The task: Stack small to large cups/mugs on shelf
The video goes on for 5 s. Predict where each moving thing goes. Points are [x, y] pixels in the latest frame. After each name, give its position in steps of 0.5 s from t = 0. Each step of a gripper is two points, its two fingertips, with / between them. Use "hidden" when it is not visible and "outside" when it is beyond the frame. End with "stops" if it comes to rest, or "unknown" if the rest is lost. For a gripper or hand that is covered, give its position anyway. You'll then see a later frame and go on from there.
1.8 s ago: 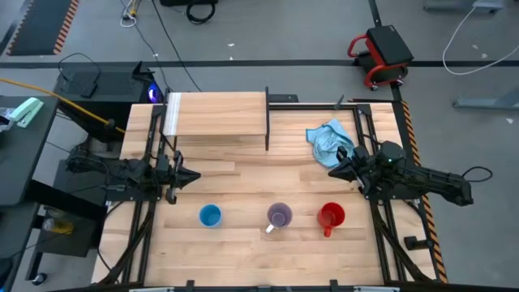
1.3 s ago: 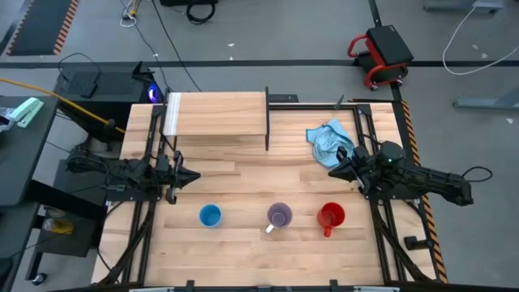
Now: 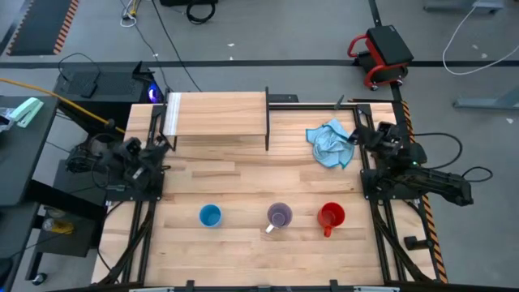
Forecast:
red mug: [331, 217] [331, 217] [331, 217] [331, 217] [331, 217] [331, 217] [331, 217] [331, 217] [331, 217] [327, 207] [318, 180]
robot's left gripper: [164, 147]/[164, 148] [151, 135]/[150, 136] [167, 138]/[166, 139] [180, 144]/[180, 145] [191, 157]/[191, 157] [201, 166]/[202, 167] stops
robot's right gripper: [358, 124]/[358, 124] [389, 111]/[389, 111] [347, 122]/[347, 122] [343, 145]/[343, 145] [343, 180]/[343, 180] [348, 202]/[350, 201] [341, 208]/[345, 206] [340, 209]/[345, 206] [338, 211]/[343, 209] [341, 211]/[342, 211] [334, 202]/[335, 202]

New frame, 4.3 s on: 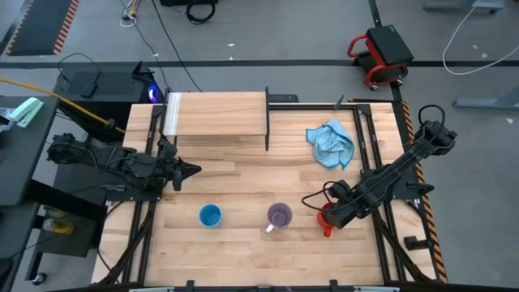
red mug: [331, 217] [322, 191] [313, 165] [301, 140] [278, 122] [262, 120] [255, 142] [249, 163] [244, 176] [245, 174] [249, 144]
robot's right gripper: [340, 212]/[343, 210] [338, 209]/[338, 209] [328, 177]/[328, 177] [310, 124]/[310, 124] [282, 103]/[282, 103] [267, 103]/[267, 103] [255, 134]/[255, 134] [254, 163]/[254, 163] [249, 167]/[250, 167] [251, 166]/[252, 166] [258, 136]/[258, 136]

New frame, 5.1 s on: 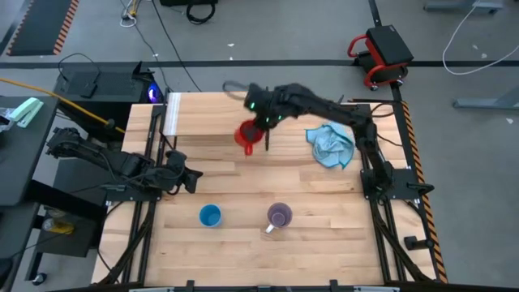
red mug: [249, 135] [249, 113] stops
robot's left gripper: [203, 173]/[203, 173] [203, 172]/[204, 172] [207, 158]/[208, 159] [225, 128]/[225, 128] [235, 116]/[235, 116] [238, 120]/[238, 120] [237, 112]/[237, 112] stops
robot's right gripper: [258, 126]/[258, 126] [258, 106]/[258, 106] [260, 103]/[260, 103] [260, 104]/[260, 104] [262, 105]/[262, 105] [263, 106]/[263, 106] [262, 107]/[262, 107] [260, 107]/[261, 106] [258, 106]/[259, 105] [256, 100]/[258, 99] [263, 95]/[265, 94]

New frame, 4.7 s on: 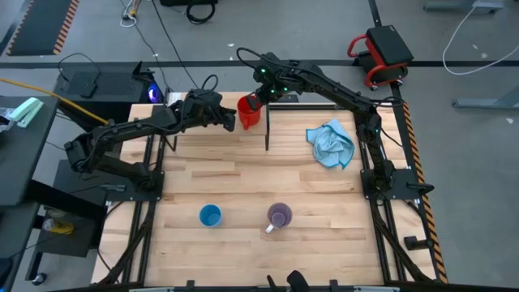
blue cup: [210, 216] [210, 216] [210, 216] [210, 216] [210, 216] [210, 216] [210, 216] [211, 214] [213, 213] [213, 197] [214, 157]
robot's left gripper: [236, 110]/[236, 111] [230, 112]/[231, 112] [208, 146]/[208, 146] [198, 172]/[199, 172] [195, 199]/[196, 200] [201, 206]/[201, 207] [203, 206]/[206, 208] [204, 206]/[207, 209] [208, 205]/[209, 206] [213, 199]/[213, 199] [207, 148]/[207, 148]
robot's right gripper: [257, 99]/[259, 98] [271, 93]/[273, 92] [290, 131]/[292, 129] [293, 170]/[295, 168] [298, 194]/[300, 192] [295, 195]/[297, 193] stops

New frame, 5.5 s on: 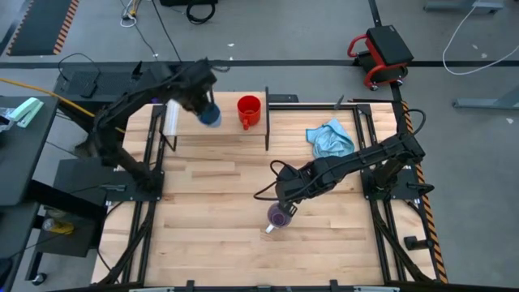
robot's left gripper: [202, 108]/[202, 108] [207, 98]/[207, 98] [206, 98]/[207, 98] [207, 98]/[207, 99] [206, 98]/[206, 98] [207, 99]/[208, 100] [207, 99]/[208, 100] [206, 98]/[209, 100] [198, 92]/[204, 95] [189, 100]/[193, 103] [186, 154]/[189, 157]
robot's right gripper: [290, 194]/[292, 192] [290, 193]/[292, 191] [289, 189]/[291, 187] [289, 189]/[291, 187] [288, 189]/[290, 187] [288, 189]/[289, 187] [288, 189]/[289, 187] [288, 189]/[289, 187] [288, 189]/[290, 187] [303, 183]/[305, 181] [314, 202]/[315, 200]

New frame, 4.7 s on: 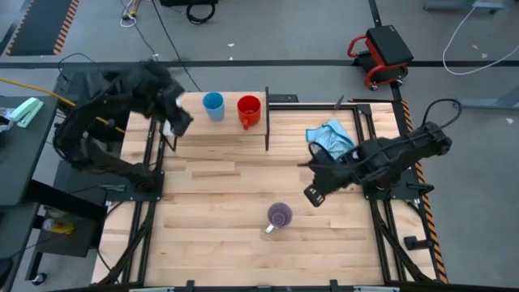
purple mug with white handle: [279, 217] [279, 217] [279, 217] [279, 217] [277, 214] [275, 212] [273, 212] [263, 212] [251, 215] [247, 216] [247, 217]
robot's left gripper: [190, 115]/[193, 119] [198, 169]/[201, 172] [218, 202]/[221, 205] [230, 214]/[232, 216] stops
robot's right gripper: [312, 188]/[313, 186] [298, 197]/[300, 195] [306, 209]/[307, 207] [303, 231]/[304, 230] [291, 219]/[291, 219] [286, 208]/[286, 208] [287, 213]/[287, 213] [275, 211]/[275, 211] [264, 211]/[264, 211] [261, 216]/[261, 216] [260, 218]/[260, 218]

